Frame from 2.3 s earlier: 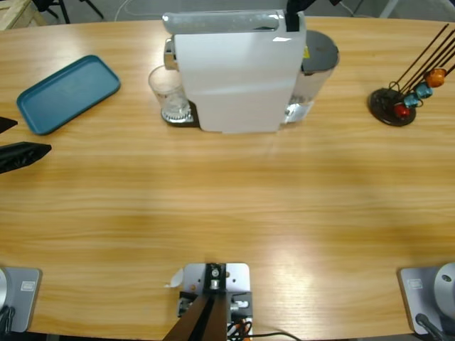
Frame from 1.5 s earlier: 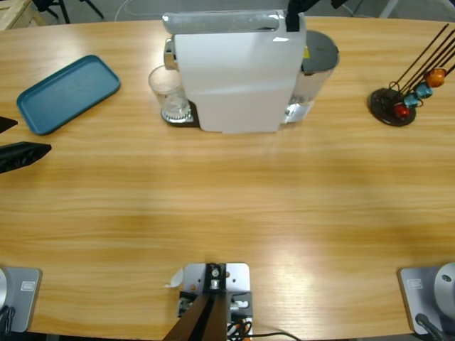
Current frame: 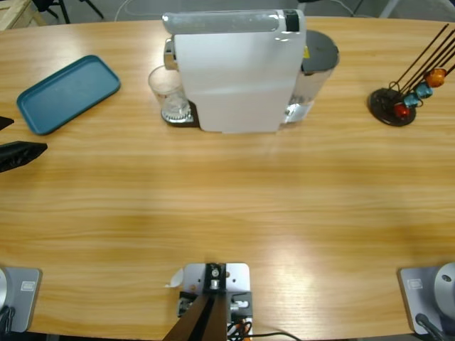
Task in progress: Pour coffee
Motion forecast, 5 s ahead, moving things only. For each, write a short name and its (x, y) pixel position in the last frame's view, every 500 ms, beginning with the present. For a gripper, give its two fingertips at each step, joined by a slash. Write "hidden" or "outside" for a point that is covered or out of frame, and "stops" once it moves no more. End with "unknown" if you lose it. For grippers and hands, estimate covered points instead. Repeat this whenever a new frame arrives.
left gripper: (48, 146)/(14, 121) (53, 143)/(19, 119) (59, 141)/(24, 116) (66, 139)/(31, 114) (72, 138)/(38, 112) (75, 137)/(40, 112) (77, 139)/(43, 113) (79, 142)/(46, 115) (80, 142)/(47, 114) (84, 136)/(51, 110) (107, 112)/(72, 90)
right gripper: outside outside (348, 177)/(378, 121) (346, 183)/(376, 127) (333, 187)/(361, 134) (333, 187)/(360, 134) (333, 186)/(360, 134) (333, 186)/(360, 134) (331, 185)/(358, 133) (328, 185)/(356, 132) (327, 186)/(354, 134)

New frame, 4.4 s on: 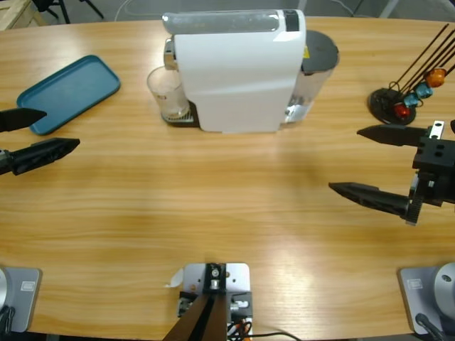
clear glass cup: (169, 93) (169, 93) (169, 93) (169, 93) (169, 93) (170, 93) (169, 91) (89, 83) (44, 78) (50, 78) (57, 79)
left gripper: (80, 141)/(47, 114) (102, 117)/(68, 94) (144, 102)/(110, 81) (170, 92)/(139, 73) (181, 92)/(152, 74) (184, 92)/(160, 78) (184, 90)/(163, 79) (105, 76)/(88, 68) (54, 76)/(37, 67) (43, 94)/(24, 83) (33, 113)/(11, 99)

